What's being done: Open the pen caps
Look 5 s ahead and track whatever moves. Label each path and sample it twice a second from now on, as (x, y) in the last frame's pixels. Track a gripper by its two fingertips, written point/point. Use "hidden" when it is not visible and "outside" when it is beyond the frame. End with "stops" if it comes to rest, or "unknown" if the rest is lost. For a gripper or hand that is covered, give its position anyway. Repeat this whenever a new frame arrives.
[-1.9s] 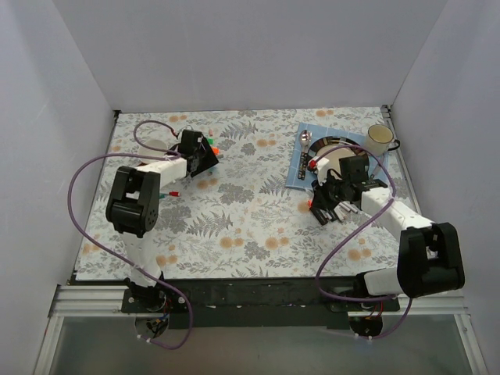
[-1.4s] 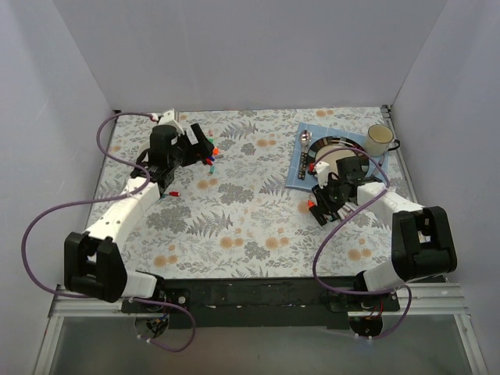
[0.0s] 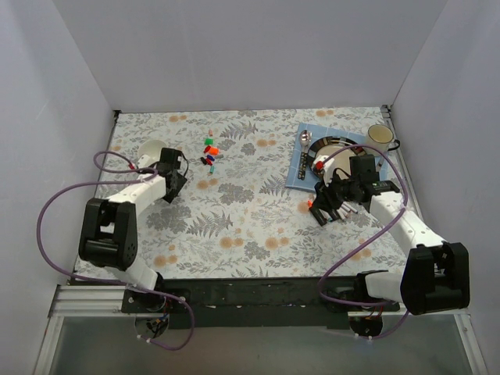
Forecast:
white pen with red tip: hidden hidden hidden hidden (216, 191) (246, 211) (280, 243) (288, 251) (287, 249) (284, 238) (297, 230)
red pen cap: hidden hidden hidden hidden (216, 202) (240, 221) (269, 249) (275, 255) (274, 253) (272, 241) (285, 232)
robot's left gripper: (171, 195)/(178, 185) (171, 199)/(176, 190) (171, 199)/(174, 194) (172, 203)/(174, 200) (189, 199)/(191, 196) (246, 221)/(248, 221) (266, 254)/(267, 254) (273, 257)/(274, 257) (271, 259)/(272, 259) (263, 242)/(264, 243) (257, 250)/(258, 250)
robot's right gripper: (312, 204)/(316, 199) (312, 203)/(316, 198) (312, 203)/(316, 197) (312, 203)/(316, 197) (311, 204)/(315, 197) (301, 217)/(305, 194) (299, 256)/(293, 228) (288, 252)/(285, 245) (285, 249)/(285, 249) (281, 234)/(281, 234) (300, 228)/(300, 228)

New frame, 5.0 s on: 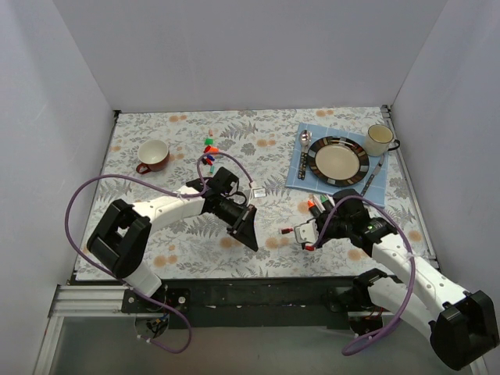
white pen with red tip: (298, 229) (295, 238) (292, 245) (293, 241) (293, 240) (295, 234) (304, 220) (317, 216) (330, 212) (337, 210) (337, 210)
red pen cap: (285, 231) (282, 242) (280, 249) hidden hidden hidden hidden hidden hidden (221, 159) (221, 159)
robot's left gripper: (258, 250)/(258, 250) (258, 248)/(263, 249) (273, 248)/(279, 250) (281, 254)/(284, 254) (281, 254)/(282, 254) (256, 241)/(257, 241) (231, 181)/(232, 180) (213, 158)/(218, 156) (207, 156)/(216, 153) (175, 156)/(200, 152) (170, 185)/(193, 176)
robot's right gripper: (300, 227)/(300, 227) (296, 239)/(296, 239) (290, 244)/(290, 244) (290, 240)/(290, 240) (289, 240)/(289, 240) (293, 233)/(293, 233) (304, 217)/(304, 217) (307, 210)/(307, 210) (312, 208)/(312, 208) (323, 206)/(323, 206) (322, 211)/(326, 207)

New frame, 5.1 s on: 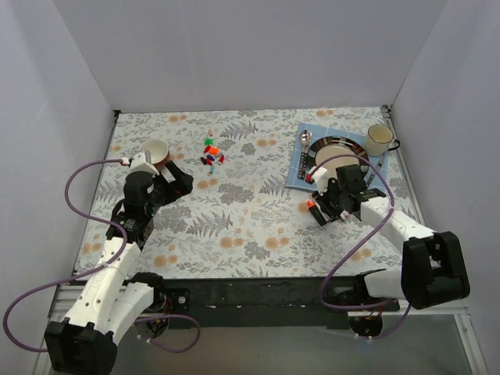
white pen with teal tip: hidden hidden (145, 204) (145, 204) (145, 204) (152, 208) (191, 200) (246, 200) (276, 215) (291, 214) (299, 206)
teal pen cap: hidden hidden (159, 201) (159, 201) (159, 201) (166, 209) (202, 208) (248, 216) (273, 232) (287, 231) (295, 223)
robot's left gripper: (168, 187)/(191, 176) (158, 205)/(173, 185) (146, 205)/(150, 191) (143, 205)/(146, 193) (146, 205)/(148, 198) (151, 208)/(152, 205) (190, 202)/(192, 199) (245, 201)/(247, 200) (276, 218)/(278, 219) (292, 216)/(293, 217) (290, 214)/(301, 224)
robot's right gripper: (322, 210)/(326, 206) (318, 202)/(322, 196) (315, 205)/(319, 199) (315, 203)/(318, 197) (315, 203)/(318, 197) (315, 203)/(318, 197) (310, 207)/(313, 200) (294, 220)/(296, 210) (284, 208)/(287, 198) (284, 202)/(286, 199) (292, 194)/(292, 194)

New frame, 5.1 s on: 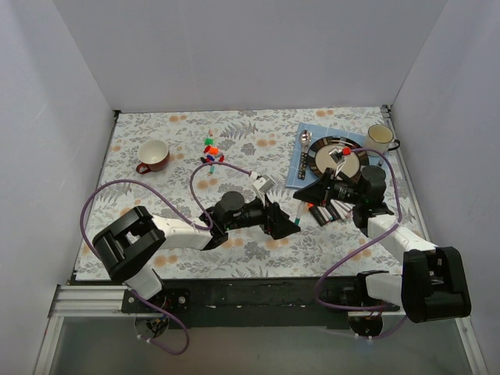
white pen with teal tip: (301, 205) (301, 207) (306, 207) (313, 209) (318, 206) (321, 199) (313, 203) (311, 208) (311, 208) (309, 211) (309, 214)
teal pen cap: (297, 222) (298, 224) (299, 222) (300, 220) (302, 213) (305, 204) (298, 210) (296, 215) (296, 216) hidden hidden
robot's left gripper: (290, 217)/(301, 228) (300, 226)/(305, 232) (303, 226)/(304, 228) (302, 225)/(303, 227) (298, 225)/(300, 227) (287, 249)/(290, 255) (298, 229)/(303, 238) (300, 223)/(303, 230) (302, 227)/(304, 231) (303, 228)/(303, 229) (299, 228)/(300, 230)
robot's right gripper: (293, 193)/(294, 193) (293, 196)/(293, 195) (295, 196)/(295, 195) (311, 200)/(311, 199) (317, 202)/(317, 202) (328, 186)/(329, 185) (316, 193)/(316, 193) (310, 199)/(310, 198) (309, 200)/(310, 200) (307, 203)/(307, 202) (309, 207)/(309, 206)

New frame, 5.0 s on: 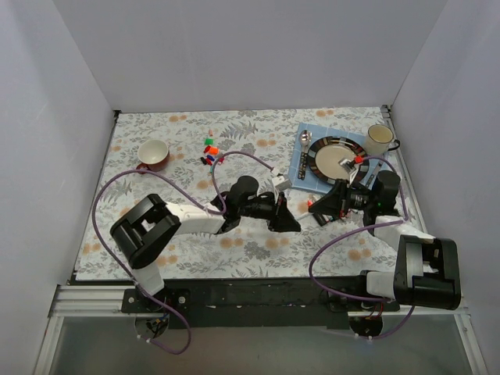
white pen with teal tip: (309, 214) (319, 197) (321, 197) (322, 198) (325, 196) (326, 200) (327, 210) (327, 213) stops
robot's left gripper: (299, 228)/(300, 230) (275, 247)/(276, 248) (236, 164)/(238, 163) (215, 160)/(218, 159) (210, 161)/(217, 159) (193, 150)/(215, 146) (186, 180)/(209, 178) (187, 180)/(210, 179) (188, 181)/(210, 179) (187, 183)/(210, 180) (171, 166)/(197, 163)
robot's right gripper: (309, 207)/(309, 206) (323, 192)/(323, 191) (324, 194)/(324, 193) (324, 193)/(324, 193) (324, 192)/(325, 192) (329, 198)/(330, 197) (337, 192)/(339, 192) (334, 200)/(337, 200) (333, 198)/(339, 199) (336, 176)/(343, 173) (356, 168)/(381, 156)

